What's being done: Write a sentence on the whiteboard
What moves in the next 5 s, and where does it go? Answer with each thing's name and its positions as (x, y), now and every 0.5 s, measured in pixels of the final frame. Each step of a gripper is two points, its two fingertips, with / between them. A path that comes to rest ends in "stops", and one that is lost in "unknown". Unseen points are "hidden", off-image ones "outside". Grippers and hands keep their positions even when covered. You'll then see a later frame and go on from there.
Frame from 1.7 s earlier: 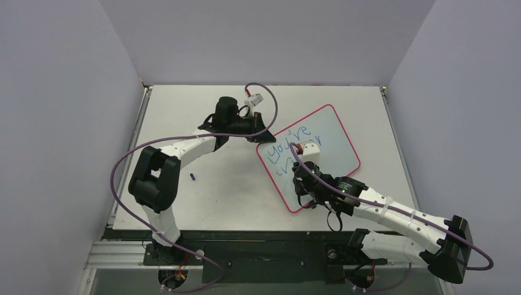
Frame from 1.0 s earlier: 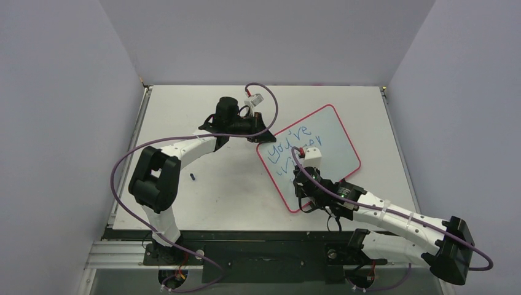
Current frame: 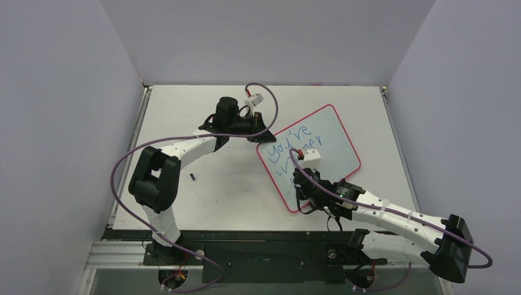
robot's right gripper: (297, 184)/(299, 184) (298, 177)/(300, 177) (298, 175)/(301, 175) (301, 178)/(303, 178) (304, 184)/(307, 183) (313, 170)/(316, 170) (308, 171)/(310, 171) (307, 173)/(309, 173) (309, 180)/(311, 181) (312, 179)/(315, 179) (311, 172)/(313, 172)

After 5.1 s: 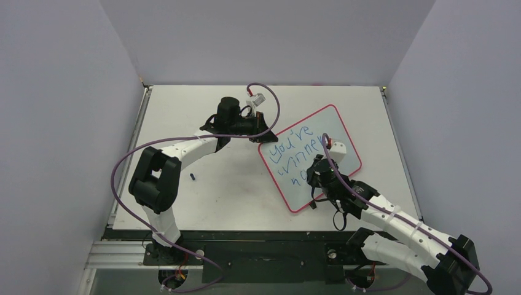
white marker pen: hidden (311, 174) (315, 178) (321, 173) (320, 171) (319, 172) (323, 176) (323, 170) (324, 169) (327, 173) (329, 167)
robot's right gripper: (309, 171)/(311, 171) (305, 171)/(308, 172) (310, 176)/(312, 176) (317, 169)/(319, 170) (313, 165)/(316, 165) (313, 167)/(315, 168) (318, 175)/(321, 176) (319, 167)/(322, 167) (319, 162)/(321, 162) (323, 171)/(325, 172) (327, 163)/(329, 163)

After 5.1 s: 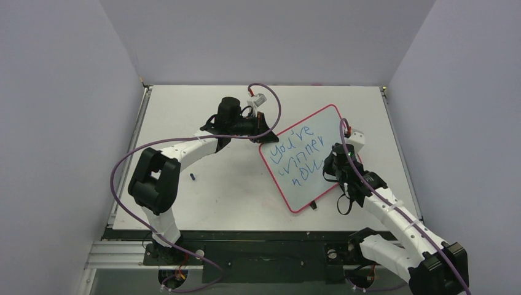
white marker pen: (330, 165) (332, 165) (342, 169) (342, 167) (341, 164) (336, 162) (336, 162) (337, 162) (338, 162) (339, 160) (334, 152)
blue marker cap: (192, 177) (192, 177) (192, 177) (192, 177) (192, 177) (192, 177) (192, 177) (192, 177) (193, 177) (197, 172) (216, 137)
robot's left gripper: (278, 139)/(279, 139) (277, 140)/(280, 141) (275, 143)/(280, 146) (265, 131)/(272, 135) (213, 135)/(224, 135) (177, 163)/(191, 159) (184, 174)/(196, 170) (187, 176)/(196, 173) (189, 177)/(195, 175) (192, 174)/(194, 173) (211, 135)/(214, 134)
robot's right gripper: (327, 160)/(329, 161) (329, 160)/(331, 161) (337, 164)/(340, 165) (340, 165)/(343, 165) (335, 158)/(338, 159) (331, 158)/(333, 159) (331, 158)/(334, 159) (331, 158)/(334, 159) (333, 158)/(335, 158) (335, 158)/(338, 159) (330, 148)/(333, 148)

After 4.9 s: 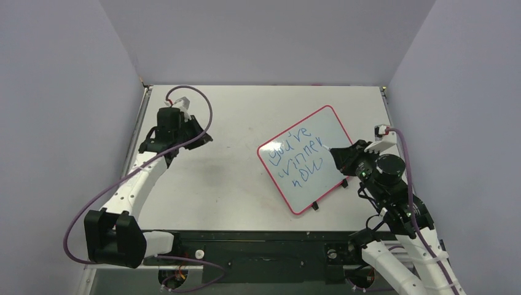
white marker pen: (338, 154) (310, 140) (301, 134) (298, 131) (299, 129) (299, 127) (298, 127) (298, 126) (299, 122) (288, 119) (255, 131)
blue marker cap: (211, 139) (250, 119) (267, 122) (274, 124) (275, 123) (276, 120) (277, 120) (277, 119) (278, 116) (267, 116) (237, 133)
robot's left gripper: (207, 139)/(210, 138) (248, 116)/(249, 116) (271, 120)/(270, 120) (272, 120)/(272, 121) (273, 120)/(272, 120) (274, 117)/(273, 118) (275, 116)/(275, 116) (275, 119)/(275, 119) (279, 113)/(278, 113) (277, 114)/(276, 114) (238, 130)/(238, 130)
robot's right gripper: (332, 149)/(335, 150) (307, 136)/(309, 136) (298, 130)/(299, 129) (297, 128)/(298, 127) (297, 127)/(298, 126) (296, 124)/(297, 124) (294, 125)/(295, 124) (290, 125)/(292, 125) (286, 117)/(287, 116) (281, 118)/(289, 113) (288, 132)/(307, 123)

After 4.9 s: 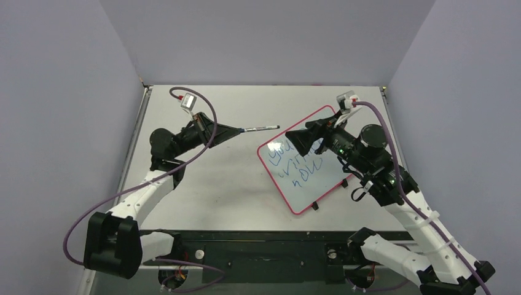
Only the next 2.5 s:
white marker pen: (259, 129) (230, 151) (230, 167) (243, 176) stops
blue marker cap: (240, 130) (218, 154) (220, 175) (237, 188) (241, 191) (241, 191)
robot's left gripper: (239, 129)/(239, 129) (212, 151)/(214, 150) (217, 174)/(220, 172) (207, 167)/(216, 163) (194, 134)/(206, 132) (189, 128)/(208, 127)
robot's right gripper: (287, 132)/(305, 123) (302, 139)/(322, 132) (300, 143)/(320, 137) (303, 149)/(324, 143) (318, 150)/(340, 147) (330, 155)/(353, 154)

